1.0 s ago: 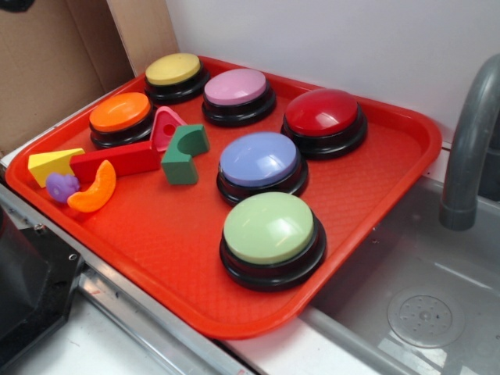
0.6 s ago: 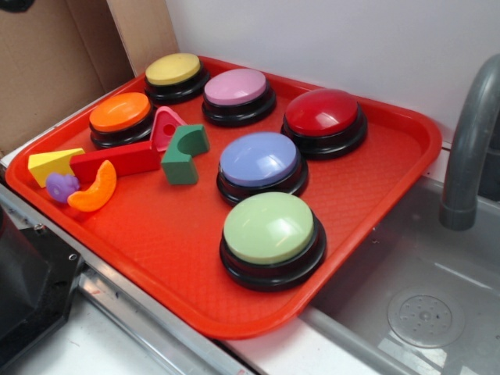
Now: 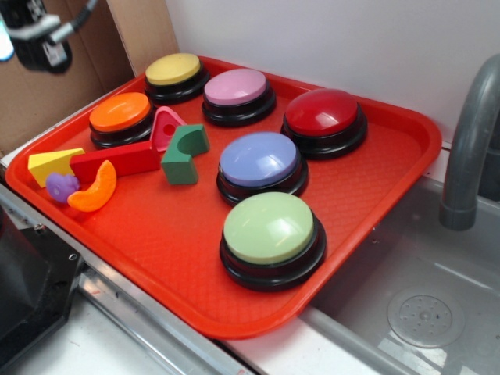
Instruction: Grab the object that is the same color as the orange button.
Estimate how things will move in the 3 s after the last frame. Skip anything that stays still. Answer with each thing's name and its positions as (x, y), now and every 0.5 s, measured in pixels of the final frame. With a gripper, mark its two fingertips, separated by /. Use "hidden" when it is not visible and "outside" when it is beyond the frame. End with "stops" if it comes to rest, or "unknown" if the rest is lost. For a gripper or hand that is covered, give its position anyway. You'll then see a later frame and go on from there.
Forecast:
orange toy fruit slice: (95, 188) (95, 188) (95, 188) (96, 189) (98, 191) (92, 172) (88, 114)
robot's right gripper: (7, 58)/(55, 67) (29, 132)/(78, 136) (51, 185)/(107, 189) (71, 199)/(122, 203) (90, 209)/(118, 211) (90, 196)/(116, 199) (95, 114)/(117, 122)

